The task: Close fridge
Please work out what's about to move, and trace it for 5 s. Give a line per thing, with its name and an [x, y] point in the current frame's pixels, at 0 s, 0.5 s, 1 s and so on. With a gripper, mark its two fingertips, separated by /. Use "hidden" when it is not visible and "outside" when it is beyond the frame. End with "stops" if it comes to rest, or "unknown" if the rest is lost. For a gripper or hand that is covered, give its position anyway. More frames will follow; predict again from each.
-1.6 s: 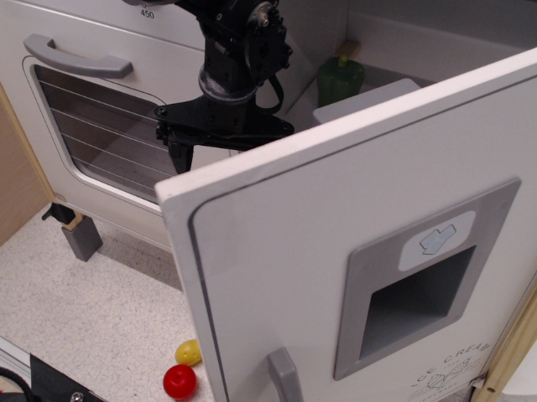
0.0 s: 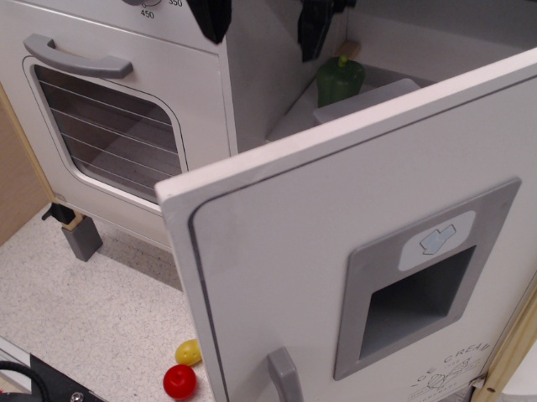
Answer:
white toy fridge door: [373, 289] [373, 289] [373, 288] [370, 282] [360, 260] [357, 216] [357, 206] [357, 206] [357, 205] [364, 173] [373, 156]
black robot gripper: [216, 43]/[308, 60] [222, 59]/[320, 94] [221, 85]/[321, 137] [213, 116]/[308, 179] [218, 109]/[307, 167] [217, 35]/[306, 86] [190, 11]/[289, 53] [191, 143]/[281, 193] [216, 204]/[293, 238] [222, 170]/[293, 185] [234, 134]/[304, 142]

